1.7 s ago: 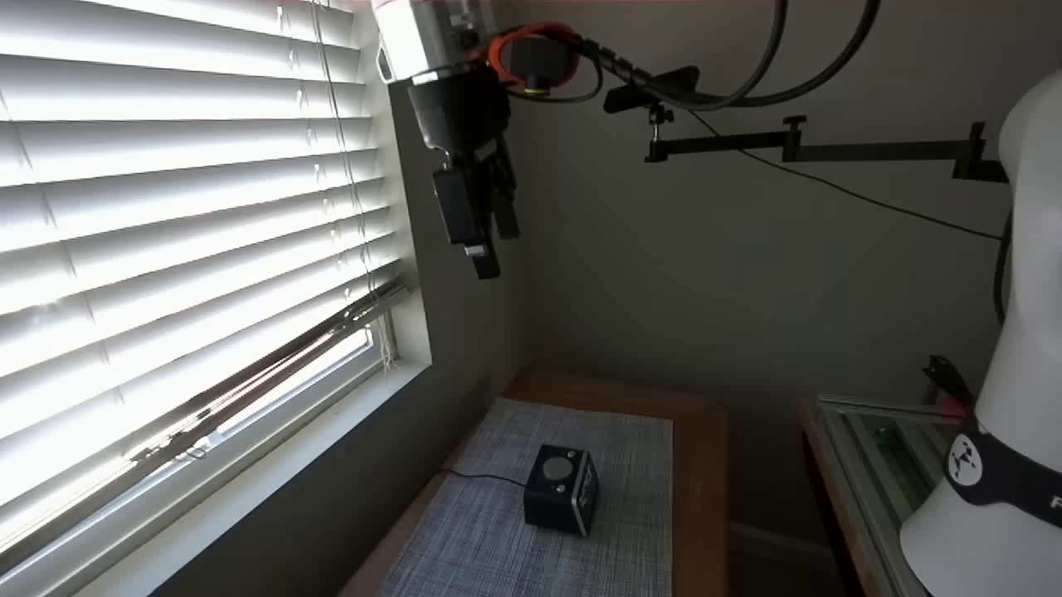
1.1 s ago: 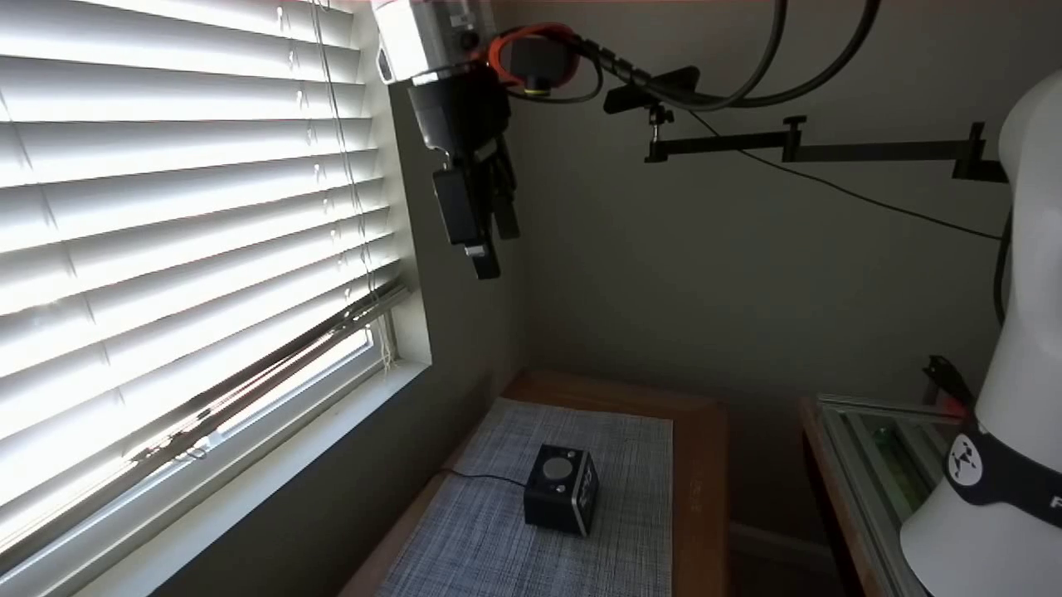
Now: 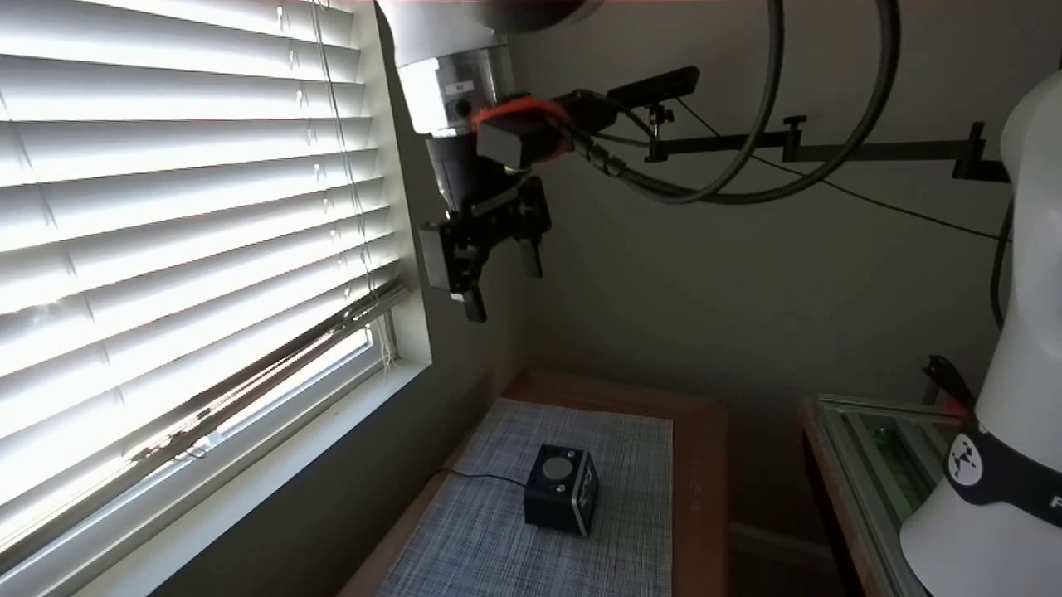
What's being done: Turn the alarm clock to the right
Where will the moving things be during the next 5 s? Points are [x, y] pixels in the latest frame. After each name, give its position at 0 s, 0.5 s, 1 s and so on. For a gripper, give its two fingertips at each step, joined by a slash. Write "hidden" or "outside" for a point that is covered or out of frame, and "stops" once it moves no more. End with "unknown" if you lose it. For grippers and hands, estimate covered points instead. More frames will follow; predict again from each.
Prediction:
gripper: [531, 276]/[480, 315] [562, 332]/[496, 361] [581, 370]/[512, 391] [581, 369]/[513, 388] [598, 398]/[532, 408] [594, 438]/[528, 441] [591, 459]/[526, 462] [582, 468]/[519, 468] stops

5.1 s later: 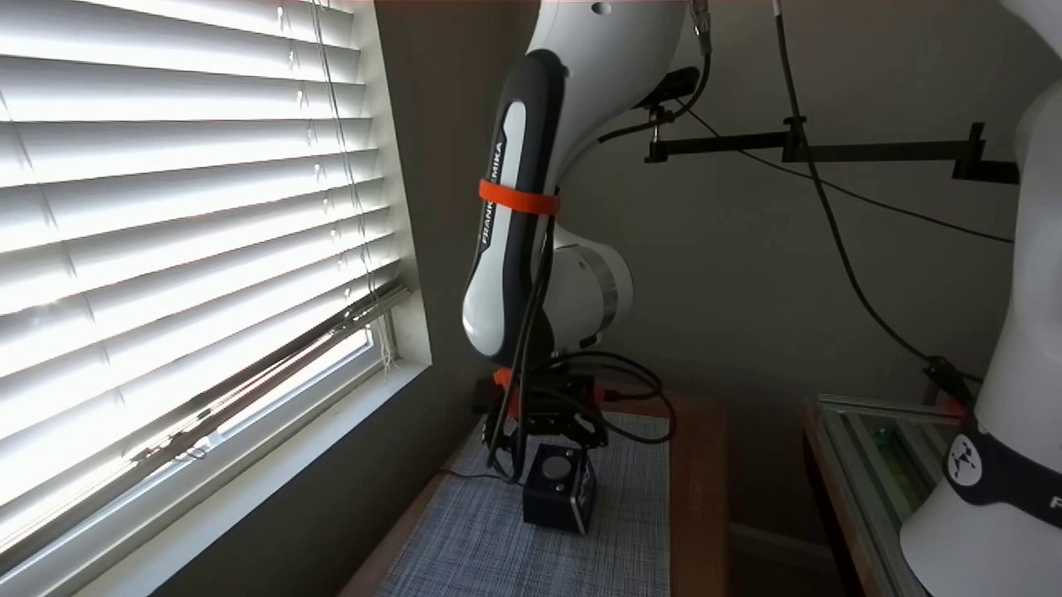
black alarm clock: [559, 489] [559, 489] [559, 489] [560, 489] [560, 489] [561, 488] [561, 488] [562, 482] [563, 473] stops
gripper: [582, 469]/[521, 469] [584, 462]/[524, 462] [591, 464]/[529, 465] [592, 465]/[530, 467] [591, 468]/[530, 468] [584, 472]/[535, 471] [583, 472]/[534, 471] [583, 466]/[535, 468] [580, 454]/[532, 465] [579, 451]/[532, 465] [576, 440]/[532, 461]

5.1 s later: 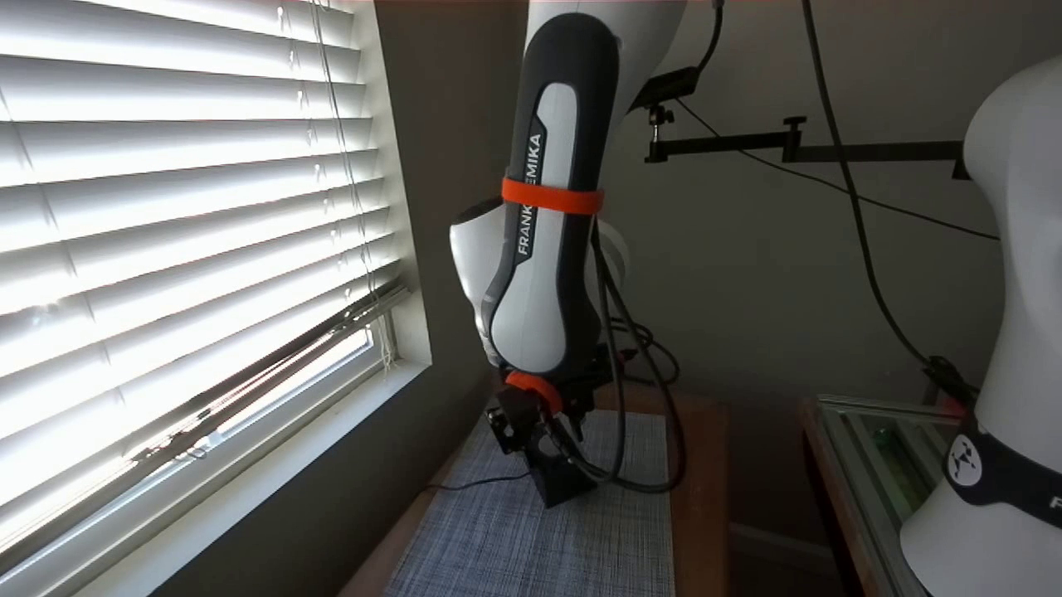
black alarm clock: [561, 466] [558, 461] [555, 465] [550, 474] [550, 483] [551, 491] stops
gripper: [575, 438]/[532, 460] [571, 425]/[535, 457] [565, 425]/[539, 463] [558, 438]/[539, 480] [563, 440]/[546, 482] [561, 453]/[545, 496] [554, 456]/[539, 498] [555, 449]/[537, 502] [544, 431]/[522, 481] [541, 394]/[512, 441] [549, 371]/[517, 417]

